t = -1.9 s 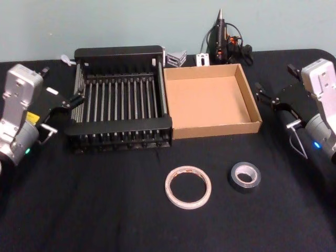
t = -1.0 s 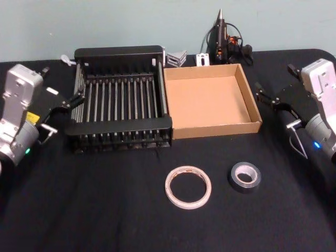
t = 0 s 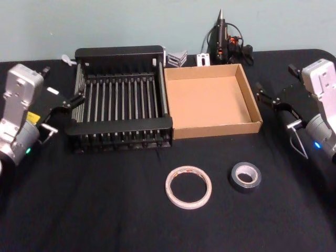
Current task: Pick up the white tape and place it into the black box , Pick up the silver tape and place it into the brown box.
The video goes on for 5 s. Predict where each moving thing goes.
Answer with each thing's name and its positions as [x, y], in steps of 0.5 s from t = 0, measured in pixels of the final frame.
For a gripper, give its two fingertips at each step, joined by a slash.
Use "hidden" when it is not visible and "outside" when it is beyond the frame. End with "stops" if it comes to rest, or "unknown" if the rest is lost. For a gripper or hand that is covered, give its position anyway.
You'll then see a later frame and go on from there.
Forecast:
robot's right gripper: [260, 80]/[290, 64] [260, 80]/[290, 64] [259, 80]/[290, 65] [261, 89]/[292, 75] [260, 117]/[290, 100] [256, 152]/[283, 133] [255, 162]/[282, 144] [250, 164]/[276, 147] [248, 167]/[274, 150] [246, 169]/[272, 152] [246, 169]/[271, 153]

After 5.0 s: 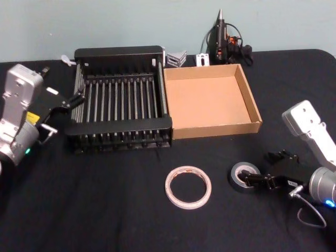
silver duct tape roll: [245, 177] [247, 176] [250, 175] [250, 168] [244, 136] [227, 108] [192, 91] [157, 82] [136, 79] [133, 85] [131, 91]
robot's right gripper: [246, 169]/[271, 153] [250, 166]/[267, 155] [257, 162]/[262, 159] [257, 160]/[261, 157] [256, 131]/[260, 128] [235, 90]/[239, 87] [196, 72]/[200, 68] [157, 62]/[161, 58] [137, 68]/[140, 64] [137, 72]/[140, 69] [134, 73]/[141, 66]

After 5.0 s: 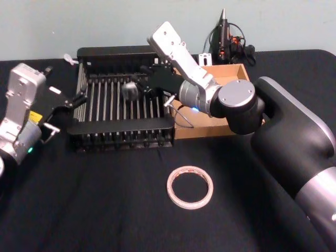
robot's right gripper: [134, 73]/[141, 66] [129, 78]/[146, 61] [129, 77]/[151, 56] [155, 66]/[180, 46] [188, 98]/[213, 77] [201, 141]/[224, 119] [199, 171]/[220, 147] [193, 181]/[213, 156] [190, 184]/[210, 160] stops

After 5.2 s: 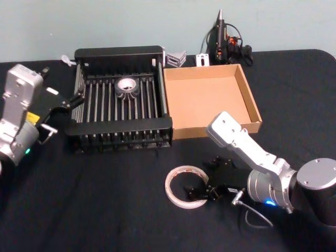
thin white tape roll: [188, 187] [188, 186] [188, 185] [189, 186] [189, 187] [190, 181] [190, 175] [195, 152] [202, 118] [208, 91] [209, 96]
robot's right gripper: [190, 184]/[208, 162] [191, 183]/[207, 163] [191, 182]/[206, 164] [192, 180]/[205, 164] [195, 176]/[203, 167] [198, 173]/[201, 170] [198, 164]/[200, 161] [208, 126]/[210, 123] [221, 88]/[225, 86] [222, 78]/[225, 76] [223, 81]/[226, 80]

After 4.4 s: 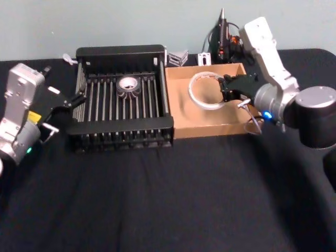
thin white tape roll: [208, 90] [209, 95] [209, 100] [209, 103] stops
robot's right gripper: [222, 77]/[225, 76] [223, 82]/[226, 80] [221, 81]/[227, 79] [215, 83]/[232, 76] [210, 82]/[237, 71] [216, 75]/[245, 61] [216, 97]/[244, 79] stops

